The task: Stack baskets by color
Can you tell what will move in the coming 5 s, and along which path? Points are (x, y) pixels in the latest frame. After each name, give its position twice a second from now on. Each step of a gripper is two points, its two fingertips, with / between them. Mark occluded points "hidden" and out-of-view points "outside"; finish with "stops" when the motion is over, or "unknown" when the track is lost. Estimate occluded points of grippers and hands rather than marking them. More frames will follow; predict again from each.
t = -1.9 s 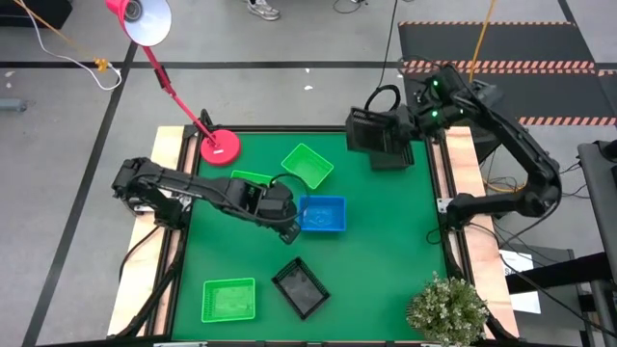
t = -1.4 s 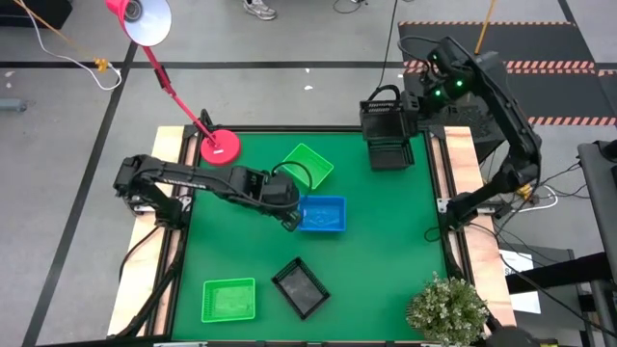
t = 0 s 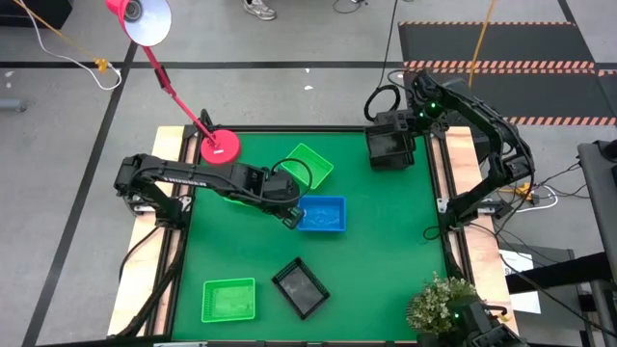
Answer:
robot's left gripper: (286, 206)/(288, 207) (286, 206)/(288, 207) (286, 205)/(288, 206) (286, 206)/(288, 208) (286, 208)/(288, 209) (286, 210)/(288, 212) (285, 217)/(287, 218) (280, 214)/(282, 215) (250, 187)/(252, 188) (233, 180)/(242, 185) (225, 179)/(234, 183)
robot's right gripper: (407, 137)/(407, 137) (410, 139)/(410, 139) (411, 137)/(411, 137) (408, 145)/(408, 145) (406, 145)/(410, 145) (410, 139)/(416, 139) (408, 152)/(409, 152) (406, 141)/(406, 141) (400, 149)/(400, 149) (385, 157)/(385, 157) (381, 157)/(381, 157)

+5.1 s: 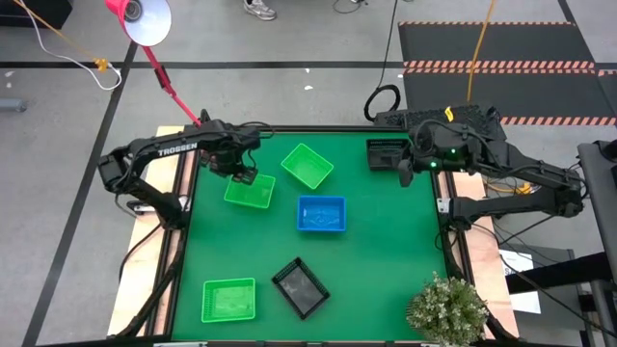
green solid basket: (250, 189) (250, 189) (251, 192) (248, 192) (247, 206) (246, 219) (242, 244) (234, 279) (228, 285) (233, 289) (237, 291)
robot's left gripper: (226, 177)/(236, 181) (224, 182)/(233, 185) (234, 180)/(235, 181) (230, 181)/(230, 181) (217, 190)/(217, 190) (215, 197)/(215, 197) (222, 238)/(222, 238) (212, 269)/(212, 269) (205, 273)/(205, 273) (201, 286)/(201, 286) (214, 273)/(214, 273)
robot's right gripper: (381, 157)/(381, 157) (383, 148)/(383, 148) (385, 145)/(385, 145) (384, 148)/(384, 148) (383, 148)/(383, 148) (383, 149)/(383, 149) (381, 155)/(381, 155) (376, 155)/(376, 155) (373, 167)/(373, 167) (369, 177)/(369, 177) (366, 177)/(366, 177)

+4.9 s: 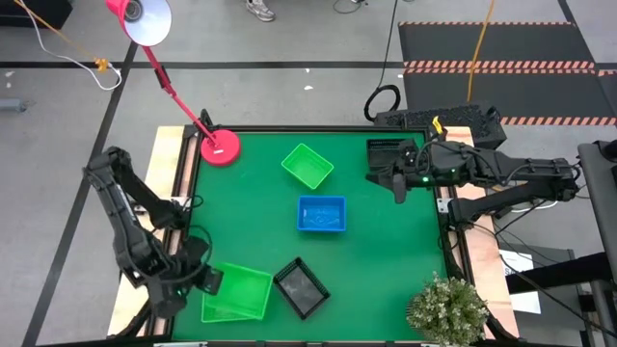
green solid basket: (238, 291) (234, 291) (229, 290) (228, 296) (231, 304) stops
robot's left gripper: (216, 279)/(216, 279) (204, 274)/(205, 274) (206, 281)/(206, 281) (206, 285)/(206, 285) (210, 291)/(211, 291) (202, 292)/(210, 295) (196, 289)/(202, 292) (206, 292)/(207, 292) (206, 287)/(211, 289) (205, 292)/(215, 295) (204, 305)/(206, 306)

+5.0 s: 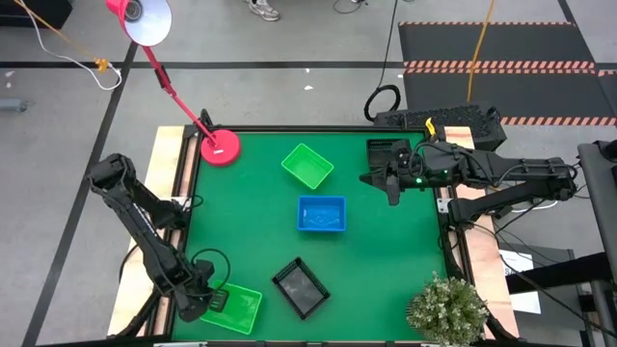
robot's left gripper: (204, 305)/(206, 306) (205, 306)/(207, 306) (209, 299)/(212, 299) (198, 307)/(207, 311) (245, 273)/(242, 284) (246, 270)/(241, 286) (242, 271)/(241, 280) (235, 272)/(234, 280) (227, 270)/(228, 278) (229, 277)/(229, 285) (251, 277)/(250, 288)
robot's right gripper: (360, 178)/(360, 178) (360, 178)/(360, 178) (360, 178)/(360, 178) (361, 178)/(361, 178) (358, 180)/(358, 180) (357, 179)/(357, 179) (358, 175)/(358, 175) (358, 176)/(358, 176) (351, 199)/(351, 199) (346, 219)/(346, 219) (344, 218)/(344, 218)

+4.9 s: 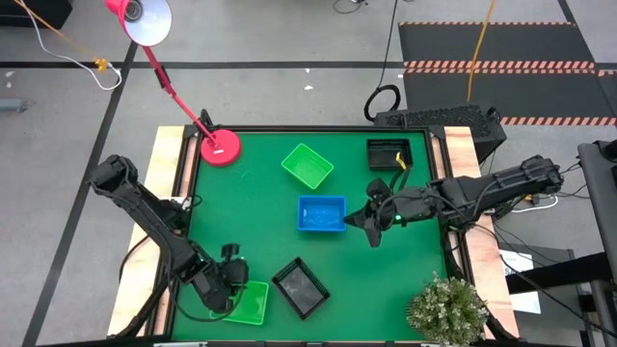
black solid basket: (301, 288) (301, 288) (301, 288) (301, 288) (301, 288) (303, 288) (316, 280) (338, 243) (364, 196) (382, 161) (394, 146)
robot's left gripper: (248, 278)/(247, 288) (257, 272)/(255, 287) (255, 272)/(254, 283) (249, 266)/(251, 277) (253, 260)/(255, 268) (254, 258)/(256, 265) (254, 258)/(256, 265) (254, 253)/(257, 260) (258, 243)/(262, 250) (263, 232)/(267, 238) (263, 234)/(267, 240)
robot's right gripper: (344, 218)/(344, 218) (344, 218)/(344, 218) (337, 229)/(337, 229) (321, 266)/(324, 259) (311, 283)/(314, 270) (312, 282)/(315, 273) (320, 268)/(320, 267) (341, 229)/(341, 229) (368, 182)/(368, 181) (385, 142)/(385, 142) (395, 129)/(395, 129)

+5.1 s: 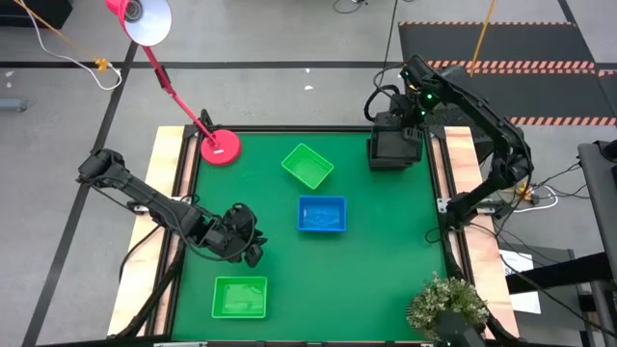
robot's left gripper: (263, 234)/(267, 240) (263, 234)/(267, 240) (263, 234)/(267, 240) (263, 235)/(267, 241) (262, 237)/(266, 243) (262, 238)/(267, 243) (265, 239)/(269, 245) (268, 236)/(272, 242) (278, 174)/(280, 181) (287, 162)/(285, 174) (291, 169)/(287, 178)
robot's right gripper: (397, 128)/(397, 128) (400, 131)/(400, 131) (397, 136)/(397, 136) (394, 138)/(394, 137) (394, 138)/(394, 136) (393, 137)/(394, 131) (384, 134)/(389, 130) (354, 129)/(356, 128) (361, 137)/(362, 136) (357, 135)/(358, 135) (346, 150)/(347, 150)

